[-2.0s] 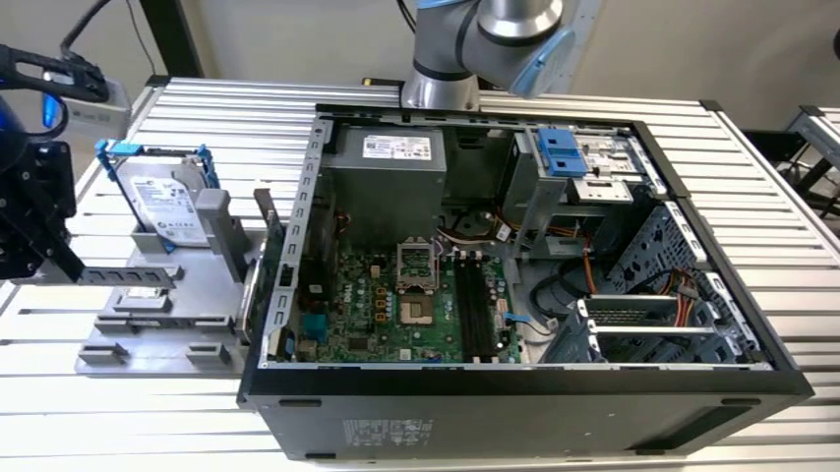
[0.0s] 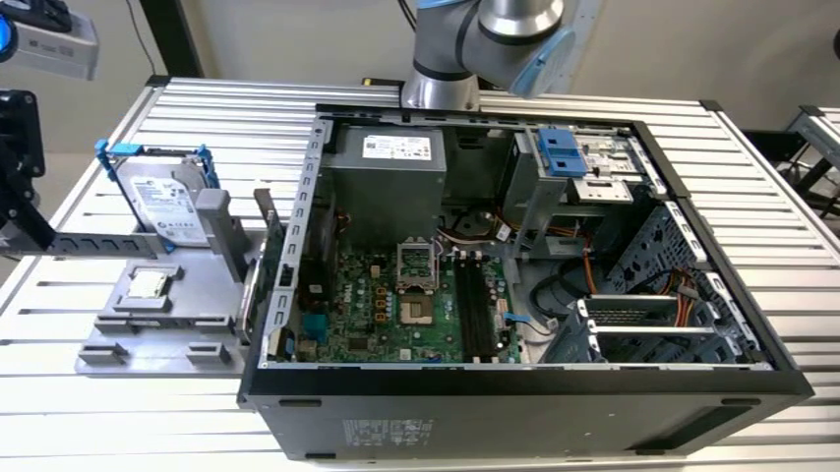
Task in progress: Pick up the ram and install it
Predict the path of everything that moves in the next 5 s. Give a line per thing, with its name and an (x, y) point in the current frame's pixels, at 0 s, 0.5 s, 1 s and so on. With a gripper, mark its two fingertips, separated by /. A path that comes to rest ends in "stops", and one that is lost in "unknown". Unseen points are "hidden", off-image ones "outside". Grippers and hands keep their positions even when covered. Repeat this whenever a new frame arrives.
RAM stick: (68, 244) (62, 238) (57, 232) (56, 231) (60, 231) (79, 231) (99, 231) (122, 231) (147, 231) (171, 231) (199, 231)
gripper: (41, 245)/(41, 245) (33, 238)/(33, 238) (28, 232)/(28, 232) (27, 231)/(27, 231) (28, 231)/(28, 231) (49, 231)/(49, 231) (78, 231)/(78, 231) (105, 231)/(105, 231) (131, 232)/(131, 232) (157, 232)/(157, 232) (185, 231)/(185, 231)

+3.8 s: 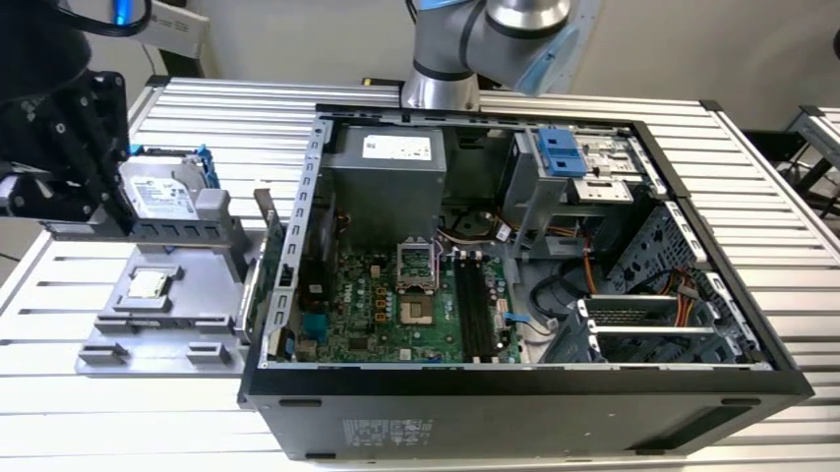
RAM stick: (138, 231) (162, 231) (187, 231) (216, 232) (244, 232) (273, 231) (301, 231) (328, 231) (350, 231) (372, 229) (392, 229)
gripper: (121, 231)/(121, 231) (146, 232)/(146, 232) (174, 231)/(174, 231) (203, 231)/(203, 231) (231, 231)/(231, 231) (258, 231)/(258, 231) (285, 231)/(285, 231) (311, 231)/(311, 231) (336, 230)/(336, 230) (358, 230)/(358, 230) (377, 230)/(377, 230)

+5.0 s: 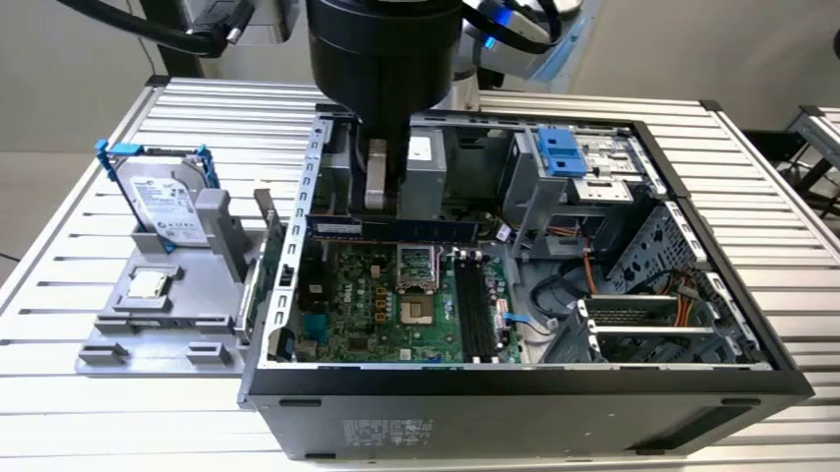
RAM stick: (392, 229) (411, 229) (429, 229) (448, 229) (469, 229) (488, 229) (509, 229) (530, 229) (547, 228) (550, 228) (548, 220)
gripper: (377, 230)/(377, 230) (395, 230)/(395, 230) (413, 229)/(413, 229) (433, 229)/(433, 229) (452, 229)/(452, 229) (471, 229)/(471, 229) (492, 228)/(492, 228) (515, 227)/(515, 227) (532, 226)/(532, 226) (534, 226)/(534, 226) (531, 218)/(531, 218)

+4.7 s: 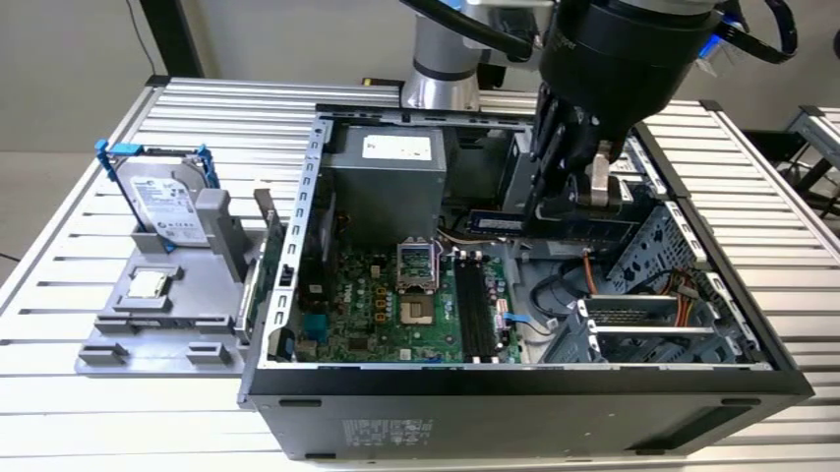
RAM stick: (551, 228) (546, 214) (540, 200) (535, 186) (530, 174) stops
gripper: (533, 225)/(533, 225) (528, 210)/(528, 210) (522, 193)/(522, 193) (516, 179)/(516, 179) (514, 172)/(514, 172) stops

